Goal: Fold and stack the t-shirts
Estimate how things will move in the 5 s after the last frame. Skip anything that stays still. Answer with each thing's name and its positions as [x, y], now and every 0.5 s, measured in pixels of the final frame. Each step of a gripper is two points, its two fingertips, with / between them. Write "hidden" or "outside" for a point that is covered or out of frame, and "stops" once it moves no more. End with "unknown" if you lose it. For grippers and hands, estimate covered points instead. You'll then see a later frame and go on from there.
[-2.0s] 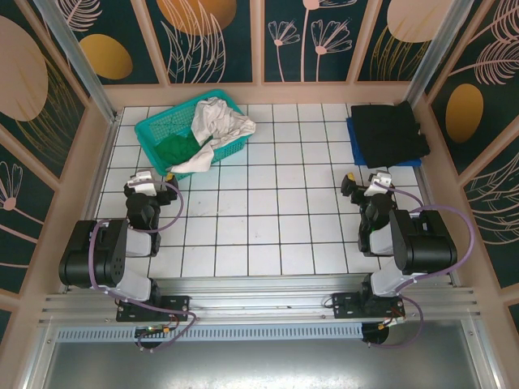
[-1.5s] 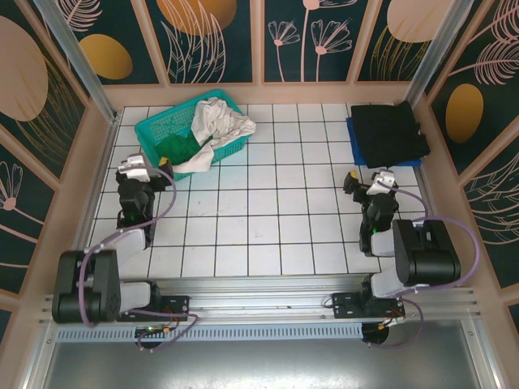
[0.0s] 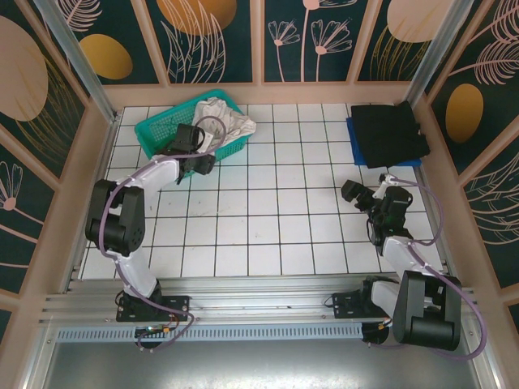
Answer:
teal plastic basket: [191, 134] [167, 135] [144, 136] [130, 136] stops
white printed t-shirt: [216, 131] [188, 128] [160, 126] [143, 124] [143, 127] [143, 129] [143, 130] [143, 123] [138, 105] [176, 140] [226, 188]
green t-shirt: [187, 141] [168, 141] [149, 140] [137, 140] [138, 142] [138, 143] [138, 143] [138, 143] [137, 141] [137, 139] [138, 137]
robot's left gripper: [196, 150]/[210, 156] [190, 146]/[194, 147] [164, 134]/[168, 135] [154, 115]/[175, 113] [165, 113]/[173, 111] [162, 112]/[173, 109] [155, 109]/[161, 107] [148, 94]/[148, 94] [96, 8]/[97, 8] outside outside
robot's right gripper: [351, 177]/[371, 188] [351, 177]/[370, 188] [350, 179]/[370, 190] [350, 177]/[370, 188] [350, 179]/[370, 190] [350, 179]/[370, 190] [350, 179]/[370, 190] [349, 179]/[369, 190] [347, 179]/[366, 190] [340, 172]/[359, 180] [324, 170]/[342, 174]

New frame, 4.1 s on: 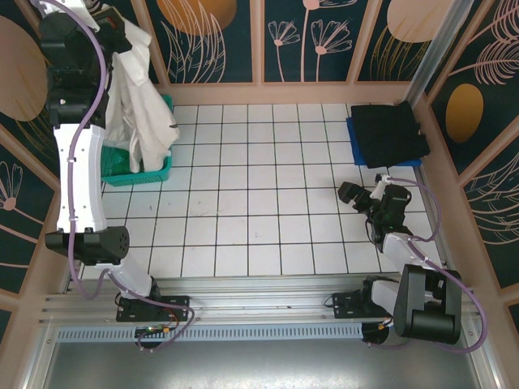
white printed t-shirt: [136, 101] [186, 150] [236, 198] [246, 208] [255, 199] [266, 180] [266, 179] [267, 179] [264, 167] [257, 138] [250, 108]
robot's left gripper: [104, 0]/[105, 0] outside [169, 30]/[183, 23] [184, 157]/[203, 147] [194, 171]/[208, 164] [200, 138]/[213, 132] [202, 135]/[210, 131] [200, 138]/[210, 134] [204, 139]/[206, 138] [185, 84]/[185, 84] outside
robot's right gripper: [346, 179]/[366, 189] [338, 170]/[356, 177] [320, 173]/[339, 177] [264, 213]/[286, 211] [281, 203]/[285, 202] [273, 171]/[291, 167] [268, 206]/[286, 201] [277, 204]/[279, 203] [290, 193]/[291, 193] [313, 155]/[313, 155] [357, 61]/[358, 61]

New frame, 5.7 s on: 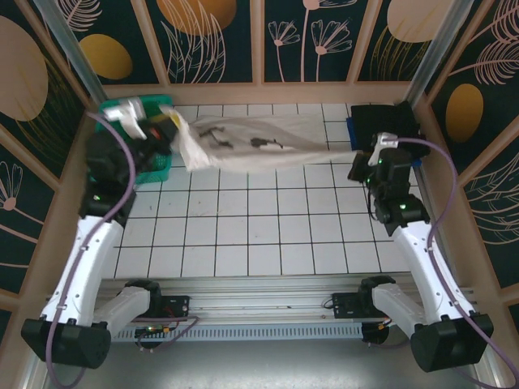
white printed t-shirt: [253, 143] [272, 177] [274, 187] [274, 187] [272, 189] [264, 195] [255, 201] [261, 201] [268, 201] [271, 200] [273, 199]
robot's left gripper: [171, 108]/[171, 108] [187, 204]/[191, 201] [193, 182]/[203, 175] [204, 184]/[210, 182] [186, 189]/[187, 189] [166, 208]/[174, 203] [185, 168]/[197, 163] [190, 160]/[202, 157] [207, 165]/[219, 163] [210, 160]/[211, 160] [179, 148]/[179, 148]
robot's right gripper: [362, 146]/[362, 146] [364, 180]/[373, 186] [335, 171]/[347, 177] [331, 186]/[342, 192] [344, 185]/[354, 193] [340, 185]/[349, 192] [316, 146]/[323, 149] [336, 155]/[341, 157] [324, 165]/[331, 168] [330, 179]/[336, 182] [340, 177]/[346, 180]

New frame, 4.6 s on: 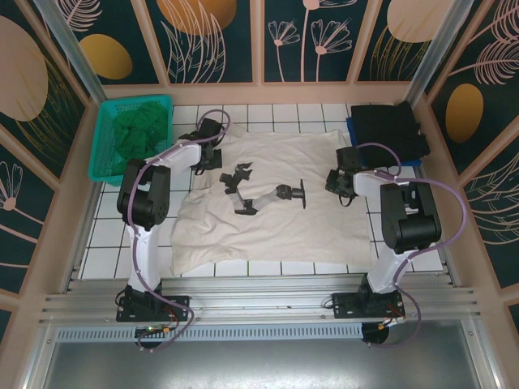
white printed t-shirt: [272, 200] [273, 198] [275, 197] [273, 195] [269, 189] stops
robot's left gripper: [209, 158]/[209, 158] [174, 148]/[176, 148] [183, 148]/[196, 146] [212, 164]/[224, 162] [209, 132]/[221, 128] [216, 123]/[225, 119] [210, 119]/[220, 114] [219, 118]/[231, 114] [227, 138]/[238, 135] [230, 132]/[240, 129] [217, 128]/[231, 123]
robot's right gripper: [332, 178]/[339, 182] [340, 177]/[346, 180] [333, 176]/[342, 180] [319, 206]/[328, 211] [313, 177]/[322, 181] [330, 202]/[345, 213] [325, 198]/[335, 207] [316, 213]/[325, 221] [315, 206]/[325, 213] [310, 210]/[320, 218] [337, 203]/[349, 215]

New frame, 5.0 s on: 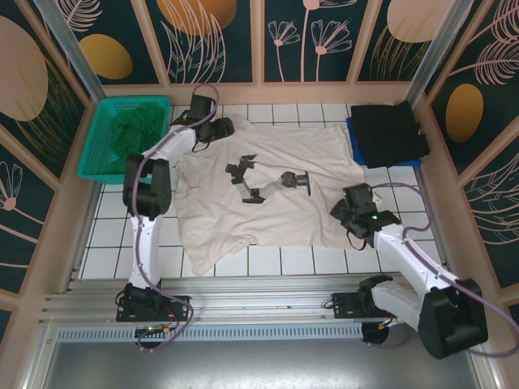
white printed t-shirt: [268, 189] [268, 189] [268, 189] [268, 189] [269, 186] [270, 184] [270, 182] [270, 181] [270, 181] [272, 179] [273, 177]
robot's left gripper: [216, 128]/[231, 123] [198, 193]/[214, 189] [228, 239]/[243, 239] [239, 250]/[250, 252] [234, 242]/[243, 243] [247, 227]/[248, 227] [227, 188]/[237, 189] [233, 218]/[249, 221] [231, 234]/[232, 234] [209, 207]/[209, 207] [196, 181]/[196, 181]
robot's right gripper: [338, 203]/[350, 215] [349, 212]/[361, 230] [348, 219]/[359, 236] [347, 217]/[358, 233] [347, 216]/[358, 232] [347, 217]/[358, 233] [344, 219]/[355, 235] [345, 222]/[356, 238] [348, 226]/[359, 244] [345, 231]/[356, 246] [348, 231]/[358, 246]

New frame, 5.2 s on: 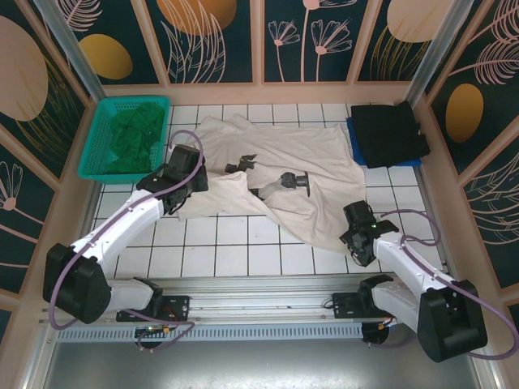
robot's left gripper: [197, 170]/[197, 169] [195, 171]/[196, 171] [203, 172]/[203, 172] [206, 166]/[206, 166] [187, 196]/[187, 196] [182, 206]/[186, 205] [195, 175]/[207, 172] [211, 158]/[221, 155] [209, 142]/[221, 139] [194, 190]/[210, 188] [190, 209]/[202, 206]
robot's right gripper: [349, 234]/[359, 249] [353, 237]/[353, 237] [361, 197]/[361, 197] [359, 182]/[359, 182] [368, 211]/[368, 211] [370, 208]/[374, 214] [332, 181]/[341, 189] [320, 173]/[329, 180] [324, 167]/[339, 178] [350, 215]/[362, 232] [356, 223]/[363, 234]

